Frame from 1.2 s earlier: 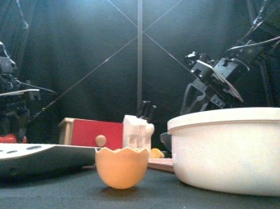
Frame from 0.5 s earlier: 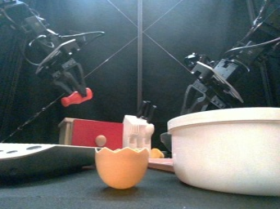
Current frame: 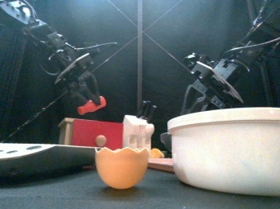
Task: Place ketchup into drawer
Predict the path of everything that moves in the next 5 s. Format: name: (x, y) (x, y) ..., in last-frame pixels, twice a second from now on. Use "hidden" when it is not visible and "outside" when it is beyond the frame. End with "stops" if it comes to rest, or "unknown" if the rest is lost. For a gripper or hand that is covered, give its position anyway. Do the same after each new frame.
red ketchup bottle: (92, 106) (91, 116) (91, 122) (90, 125) (90, 126) (90, 126) (89, 125) (89, 125) (90, 126) hidden hidden
robot's left gripper: (92, 96) (93, 106) (92, 111) (93, 110) (97, 112) (105, 105) (91, 109) (87, 110) (84, 112) (89, 115) (96, 120)

